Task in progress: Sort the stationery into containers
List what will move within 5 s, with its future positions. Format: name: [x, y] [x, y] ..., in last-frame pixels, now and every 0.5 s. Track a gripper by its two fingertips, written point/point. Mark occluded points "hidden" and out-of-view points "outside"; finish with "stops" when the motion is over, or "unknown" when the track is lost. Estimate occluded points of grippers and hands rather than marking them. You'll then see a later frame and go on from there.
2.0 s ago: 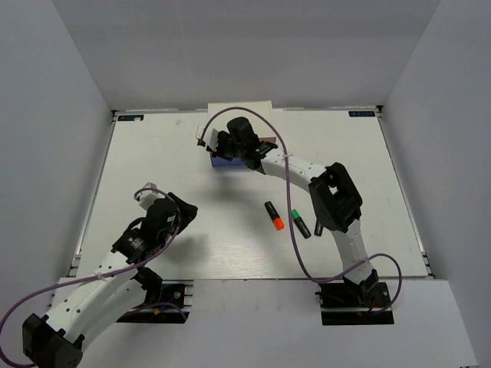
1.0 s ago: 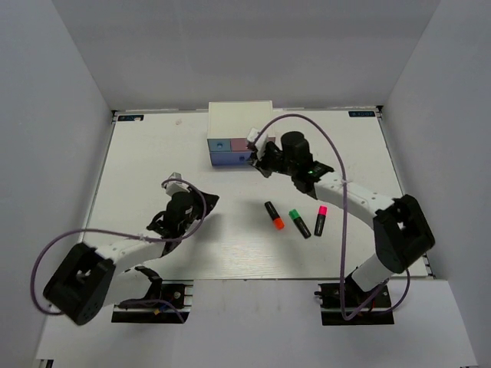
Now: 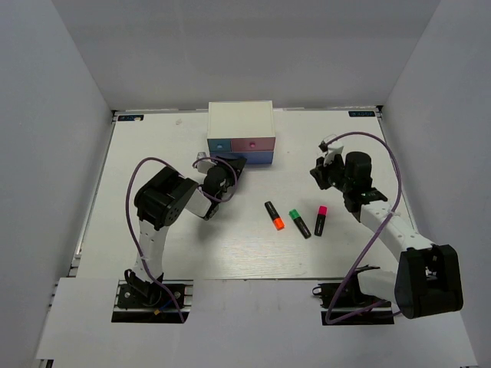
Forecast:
wide blue drawer: [242, 157] [242, 157] [241, 158] [240, 160] [239, 163] [239, 168] stops
green-capped highlighter: [300, 223] [300, 223] [300, 223] [300, 223] [300, 223] [300, 223] [300, 223] [300, 223] [299, 220] [288, 203] [259, 174]
robot's left gripper: [241, 165]/[245, 158] [242, 164]/[245, 158] [241, 161]/[243, 157] [241, 160]/[242, 157] [240, 168]/[241, 165] [241, 180]/[243, 176] [236, 194]/[245, 181] [223, 214]/[237, 201] [211, 220]/[225, 206] [213, 212]/[228, 202] [214, 212]/[229, 203]
robot's right gripper: [311, 171]/[311, 170] [316, 170]/[317, 169] [316, 170]/[317, 170] [316, 171]/[317, 171] [313, 173]/[315, 171] [305, 181]/[313, 175] [302, 193]/[307, 187] [296, 218]/[304, 210] [297, 222]/[302, 218] [280, 191]/[283, 185] [249, 171]/[249, 164]

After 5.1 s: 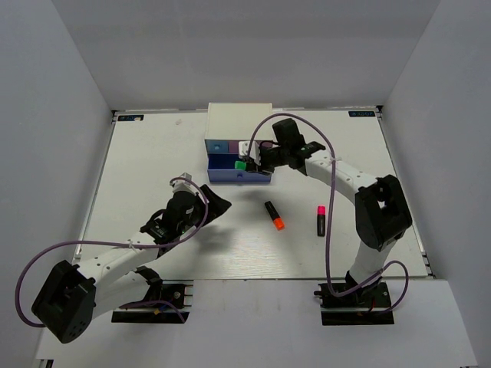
orange-capped highlighter: [274, 215] [274, 215] [274, 215] [274, 215] [275, 215] [272, 212] [262, 195] [241, 162] [234, 149] hidden hidden
robot's left gripper: [214, 212]/[230, 203] [219, 213]/[234, 205] [239, 198]/[255, 191] [265, 208]/[276, 205] [271, 214]/[284, 212] [272, 217]/[279, 216] [263, 191]/[270, 190] [239, 162]/[242, 157] [234, 152]/[236, 147] [234, 158]/[240, 141] [238, 170]/[243, 166]
robot's right gripper: [246, 170]/[246, 163] [243, 163]/[243, 155] [253, 171]/[257, 149] [304, 161]/[304, 161] [317, 176]/[318, 176] [317, 181]/[321, 180] [307, 191]/[321, 186] [306, 192]/[321, 186] [307, 193]/[321, 187] [307, 193]/[321, 188] [313, 198]/[329, 194]

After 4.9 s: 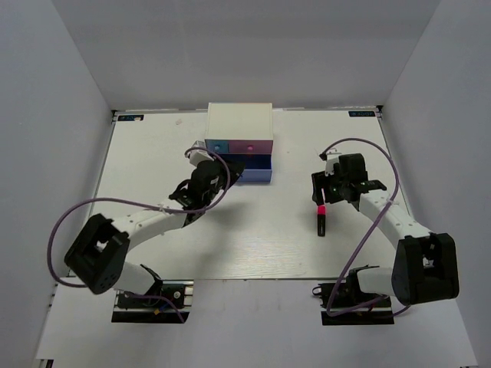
pink-capped highlighter: [321, 221] [321, 221] [324, 220] [297, 187] [268, 160] [254, 153] [250, 166] hidden hidden hidden hidden
robot's left gripper: [239, 168]/[243, 164] [212, 199]/[225, 190] [205, 206]/[219, 197] [204, 208]/[217, 199] [204, 210]/[218, 201] [202, 212]/[215, 203] [201, 213]/[214, 204] [200, 214]/[213, 204] [196, 216]/[212, 203] [194, 220]/[210, 207] [194, 220]/[210, 207]
robot's right gripper: [313, 198]/[329, 194] [314, 216]/[332, 212] [321, 218]/[327, 217] [300, 187]/[304, 183] [258, 160]/[259, 153] [246, 153]/[246, 145] [247, 156]/[247, 149] [245, 174]/[245, 173] [242, 188]/[242, 188] [242, 179]/[242, 179] [245, 168]/[245, 168]

